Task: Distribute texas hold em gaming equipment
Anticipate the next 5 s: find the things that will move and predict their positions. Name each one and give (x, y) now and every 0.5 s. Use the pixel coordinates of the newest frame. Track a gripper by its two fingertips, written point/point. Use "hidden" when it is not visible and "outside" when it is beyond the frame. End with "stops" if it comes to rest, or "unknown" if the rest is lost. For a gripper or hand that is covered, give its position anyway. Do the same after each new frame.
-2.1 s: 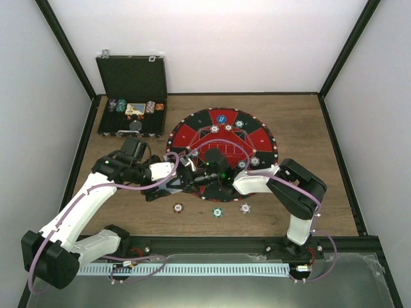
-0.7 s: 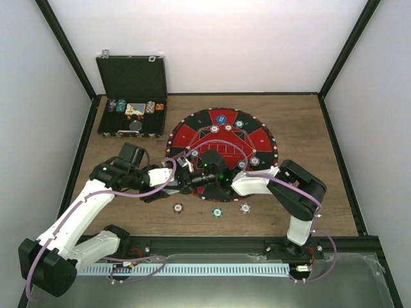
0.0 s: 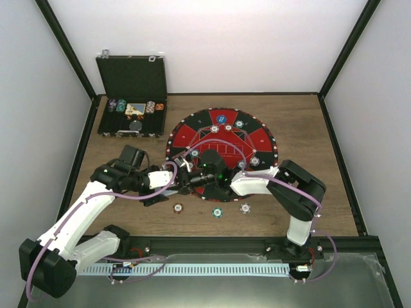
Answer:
robot's left gripper: (166, 178)/(168, 199) (166, 177)/(167, 200) (166, 181)/(167, 202) (165, 182)/(166, 200) (165, 182)/(166, 202) (165, 182)/(166, 201) (164, 184)/(165, 202) stops
robot's right gripper: (162, 188)/(163, 190) (163, 190)/(164, 192) (163, 191)/(165, 192) (163, 192)/(164, 193) (162, 192)/(163, 194) (161, 192)/(162, 193) (162, 190)/(166, 194) (161, 190)/(167, 194) (163, 191)/(168, 194) (169, 188)/(174, 191) (172, 188)/(178, 190)

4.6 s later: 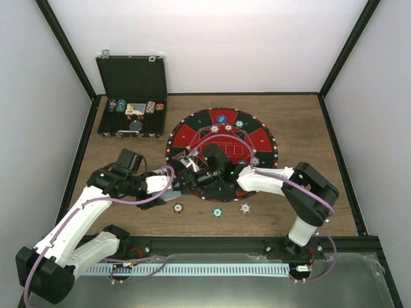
blue-backed playing card: (171, 193) (171, 193) (170, 193) (170, 193) (174, 185) (183, 164) (183, 156) (178, 152) stops
robot's left gripper: (164, 185)/(165, 203) (164, 187)/(165, 204) (163, 187)/(165, 204) (163, 187)/(165, 204) (163, 185)/(165, 202) (159, 186)/(161, 203) stops
robot's right gripper: (170, 188)/(175, 191) (173, 188)/(178, 190) (175, 190)/(178, 192) (175, 192)/(175, 192) (182, 187)/(182, 188) (197, 169)/(197, 169) (185, 155)/(185, 155) (181, 151)/(182, 152) (183, 148)/(192, 151) (173, 176)/(185, 178) (172, 194)/(182, 198)

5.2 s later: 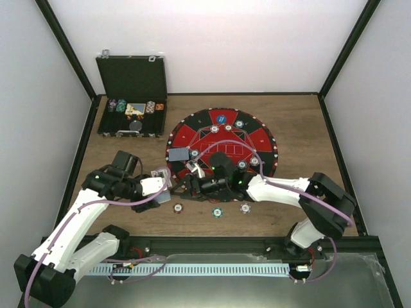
blue-backed playing card: (162, 195) (162, 194) (163, 194) (166, 193) (170, 191) (170, 188) (184, 166) (205, 128) (214, 119) (213, 124) (213, 125)
robot's right gripper: (171, 193)/(180, 197) (159, 190)/(167, 194) (154, 194)/(161, 198) (163, 191)/(168, 195) (167, 187)/(172, 191) (175, 188)/(176, 189) (187, 171)/(187, 171) (219, 123)/(219, 123) (217, 122)/(217, 122) (216, 123)/(221, 128) (220, 117)/(228, 123)

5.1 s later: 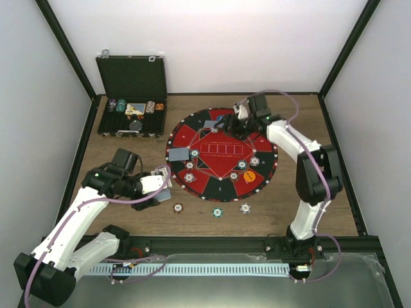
blue-backed playing card: (162, 194) (162, 194) (162, 194) (162, 194) (163, 193) (170, 191) (180, 188) (207, 175) (233, 180) (235, 185) (237, 190)
robot's right gripper: (214, 127)/(223, 134) (182, 180)/(192, 185) (165, 190)/(174, 194) (154, 191)/(162, 196) (161, 191)/(166, 195) (169, 190)/(172, 192) (180, 188)/(180, 188) (214, 170)/(214, 170) (236, 179)/(236, 180) (237, 186)/(240, 188) (242, 179)/(252, 184)

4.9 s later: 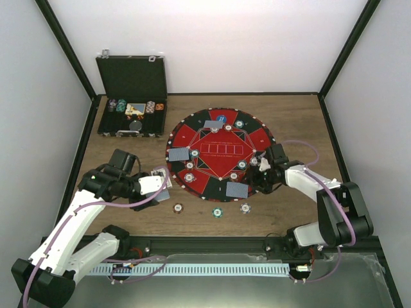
blue-backed playing card: (161, 194) (161, 193) (161, 193) (161, 193) (162, 193) (168, 190) (175, 189) (183, 172) (178, 156) (171, 152) (170, 152)
robot's right gripper: (241, 181)/(251, 186) (219, 165)/(233, 170) (171, 190)/(182, 195) (156, 190)/(165, 195) (153, 192)/(160, 196) (165, 188)/(169, 191) (172, 188)/(174, 189) (186, 176)/(187, 176) (173, 148)/(174, 149) (178, 150)/(182, 152) (180, 146)/(192, 149)

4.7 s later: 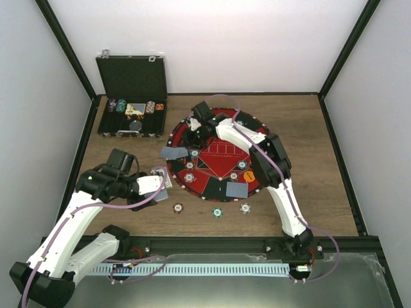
blue-backed playing card: (159, 194) (160, 193) (162, 192) (165, 191) (168, 189) (171, 186) (189, 163) (209, 126) (212, 122) (214, 121) (215, 120)
robot's right gripper: (178, 146)/(186, 147) (179, 159)/(191, 163) (161, 188)/(170, 191) (153, 191)/(160, 194) (157, 191)/(163, 195) (171, 186)/(173, 187) (190, 165)/(190, 165) (211, 122)/(211, 122) (214, 123)/(214, 123) (216, 120)/(217, 121) (218, 117)/(221, 120)

